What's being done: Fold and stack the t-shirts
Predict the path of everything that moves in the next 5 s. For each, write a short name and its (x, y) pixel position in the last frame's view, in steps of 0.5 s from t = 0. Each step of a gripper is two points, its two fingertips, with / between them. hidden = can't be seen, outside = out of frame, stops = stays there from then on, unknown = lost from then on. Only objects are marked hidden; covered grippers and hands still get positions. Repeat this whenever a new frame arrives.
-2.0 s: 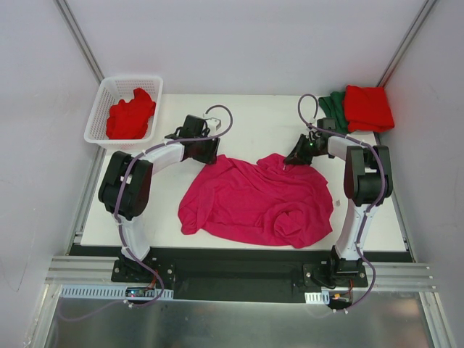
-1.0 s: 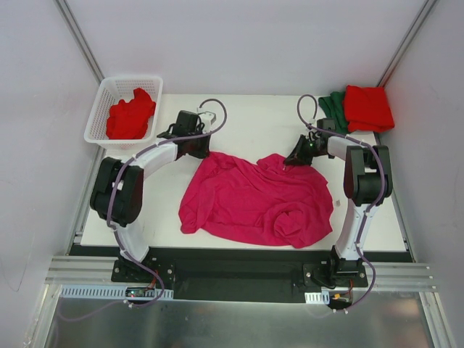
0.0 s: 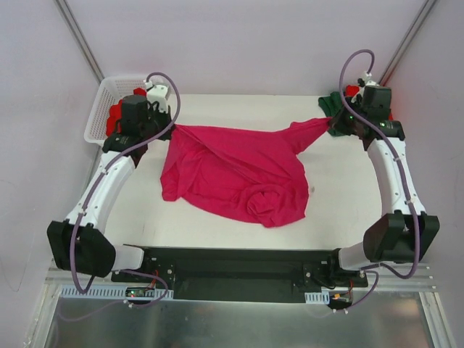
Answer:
pink t-shirt: (240, 169) (248, 137) (246, 126) (248, 115) (264, 108) (269, 125) (262, 139) (266, 168) (260, 183) (249, 182) (246, 180)
robot's left gripper: (173, 125)/(174, 125) (161, 107)/(162, 107) (150, 90)/(150, 90) (143, 66)/(144, 66) (154, 64)/(155, 64) (144, 68)/(145, 69) (148, 78)/(149, 78) (92, 116)/(93, 117) (151, 82)/(152, 82) (185, 122)/(185, 122) (190, 110)/(191, 110)
robot's right gripper: (331, 123)/(331, 123) (354, 99)/(354, 99) (377, 72)/(377, 72) (390, 53)/(390, 53) (381, 29)/(381, 29) (389, 42)/(389, 42) (383, 50)/(383, 50) (421, 106)/(421, 106) (381, 54)/(381, 54) (314, 107)/(314, 107) (307, 105)/(307, 105)

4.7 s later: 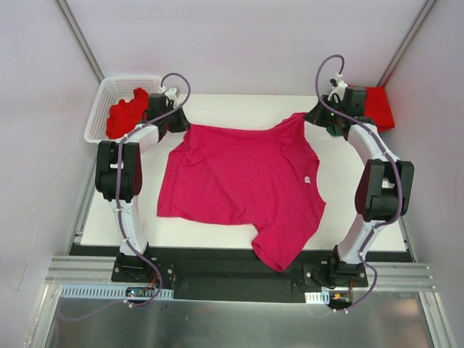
robot's left gripper: (190, 125)/(191, 124) (191, 103)/(192, 103) (177, 105)/(197, 104) (173, 103)/(195, 103) (183, 138)/(204, 138) (236, 185)/(255, 196) (258, 230)/(272, 252) (261, 235)/(271, 261) (270, 233)/(280, 259) (274, 236)/(283, 263) (277, 243)/(283, 264)
robot's right gripper: (305, 117)/(305, 117) (308, 103)/(308, 103) (305, 109)/(318, 111) (306, 111)/(324, 114) (300, 131)/(319, 135) (302, 137)/(321, 142) (306, 128)/(324, 134) (310, 123)/(327, 131) stops

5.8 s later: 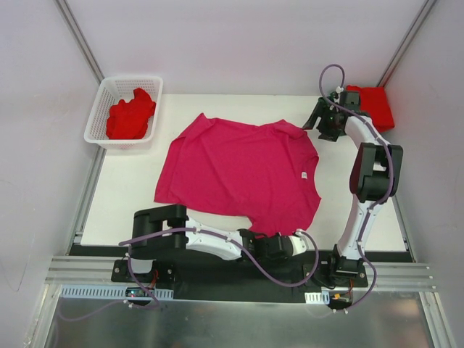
pink t-shirt: (242, 176) (242, 176) (242, 176) (242, 176) (242, 176) (242, 176) (242, 176) (244, 174) (248, 164) (251, 146) (257, 135)
robot's left gripper: (271, 250)/(271, 251) (271, 250)/(271, 251) (271, 250)/(271, 251) (270, 250)/(271, 251) (270, 250)/(270, 251) (270, 250)/(270, 250) (269, 249)/(269, 250) (261, 249)/(261, 250) (247, 221)/(247, 222) (190, 169)/(191, 169) (139, 139)/(140, 139)
robot's right gripper: (304, 129)/(319, 137) (301, 133)/(312, 140) (301, 135)/(307, 138) (300, 136)/(306, 139) (301, 130)/(307, 134) (300, 130)/(305, 133) (302, 130)/(302, 130) (308, 117)/(308, 117) (318, 100)/(318, 100) (338, 89)/(338, 89) (359, 64)/(359, 64)

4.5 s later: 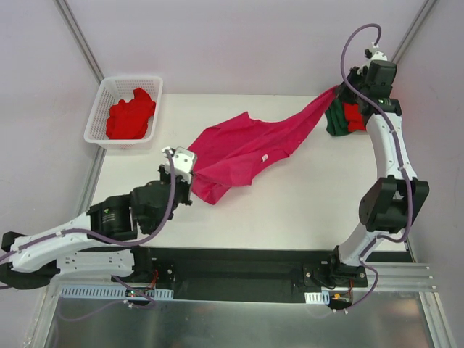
pink t-shirt: (251, 146) (257, 135) (254, 129) (245, 130) (241, 125) (244, 138) (233, 142) (211, 132) (193, 133) (176, 141) (164, 149)
robot's left gripper: (194, 171)/(194, 171) (143, 141)/(144, 142) (107, 102)/(108, 102) (78, 82)/(79, 82) (87, 84)/(88, 85) (119, 82)/(121, 82) (109, 84)/(111, 84) (42, 96)/(43, 96) (128, 118)/(129, 119) (42, 126)/(43, 127) (25, 134)/(26, 134)
robot's right gripper: (336, 90)/(336, 90) (358, 65)/(358, 65) (387, 36)/(387, 36) (388, 33)/(388, 33) (385, 36)/(385, 36) (360, 51)/(360, 51) (354, 54)/(354, 54) (346, 36)/(346, 36) (279, 55)/(279, 55) (270, 46)/(270, 46) (263, 49)/(263, 49)

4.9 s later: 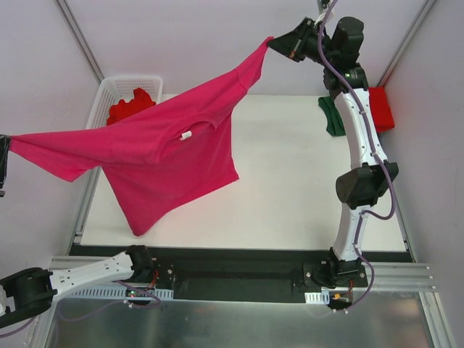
pink t-shirt: (163, 148) (179, 152) (225, 158) (247, 167) (244, 167) (206, 136) (202, 148) (250, 126) (234, 142) (243, 134) (263, 133)
robot's left gripper: (4, 133)/(5, 133) (103, 135)/(103, 135) (222, 166)/(222, 166) (276, 213)/(277, 213) (272, 202)/(272, 203) (120, 124)/(120, 124) (70, 131)/(71, 131) (148, 122)/(149, 122) (147, 122)/(148, 122) (109, 114)/(110, 115) (219, 146)/(220, 147)
robot's right gripper: (268, 44)/(268, 44) (250, 56)/(250, 56) (284, 63)/(284, 63) (304, 89)/(304, 89) (298, 89)/(298, 89) (276, 32)/(276, 32) (290, 23)/(290, 23) (351, 17)/(351, 17) (328, 17)/(328, 17) (273, 49)/(273, 49) (310, 27)/(310, 27)

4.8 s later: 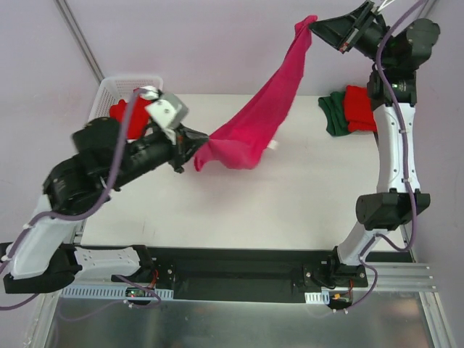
pink t-shirt: (259, 119) (271, 157) (258, 143) (217, 134) (226, 152) (250, 173) (248, 180) (247, 187) (245, 194) stops
robot's left gripper: (208, 135)/(208, 136) (236, 165)/(236, 165) (201, 132)/(202, 132) (117, 101)/(117, 101) (187, 141)/(188, 141) (233, 186)/(234, 186) (250, 218)/(250, 219) (253, 227)/(265, 243) (239, 146)/(257, 159) (248, 143)/(264, 155) (247, 141)/(261, 151)
robot's right gripper: (308, 25)/(308, 25) (302, 67)/(302, 67) (282, 45)/(282, 45) (293, 24)/(293, 24) (300, 87)/(300, 87) (313, 125)/(313, 125) (327, 154)/(327, 154) (330, 160)/(330, 160) (327, 164)/(327, 164) (325, 163)/(325, 163) (323, 163)/(323, 163)

